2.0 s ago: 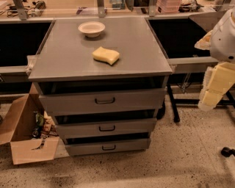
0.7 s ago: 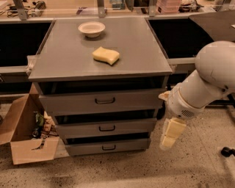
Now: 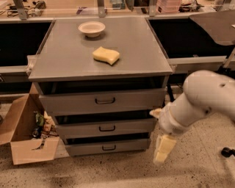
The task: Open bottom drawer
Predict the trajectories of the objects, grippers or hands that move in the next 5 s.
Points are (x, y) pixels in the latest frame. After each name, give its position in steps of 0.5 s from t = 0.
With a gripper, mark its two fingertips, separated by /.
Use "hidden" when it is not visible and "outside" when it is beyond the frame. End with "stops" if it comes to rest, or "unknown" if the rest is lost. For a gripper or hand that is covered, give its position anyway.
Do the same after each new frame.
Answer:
robot gripper with yellow fingers: (150, 113)/(158, 163) (137, 133)/(146, 179) (128, 143)/(136, 187) (128, 147)/(135, 187) (128, 149)/(135, 185) (127, 150)/(135, 183) (127, 151)/(135, 183) (127, 148)/(134, 179) (126, 143)/(134, 174) (126, 140)/(134, 170) (126, 138)/(132, 167)

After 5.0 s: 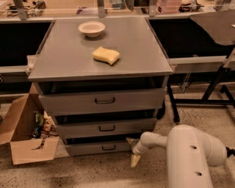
robot gripper with yellow fingers: (126, 138)/(132, 167) (126, 136)/(131, 163) (125, 136)/(129, 159) (125, 139)/(126, 152) (125, 142)/(126, 152) (125, 142)/(126, 152) (125, 142)/(126, 152) (125, 140)/(127, 154) (126, 135)/(130, 162) (124, 138)/(130, 165) (123, 143)/(129, 167)

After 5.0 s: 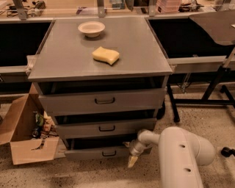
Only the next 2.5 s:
gray drawer with black handle: (108, 149) (109, 153) (109, 157) stops
robot gripper with yellow fingers: (123, 143)/(129, 167) (124, 151)/(128, 168) (126, 158)/(128, 169) (126, 158)/(128, 169) (126, 159)/(128, 169) (126, 155)/(131, 174)

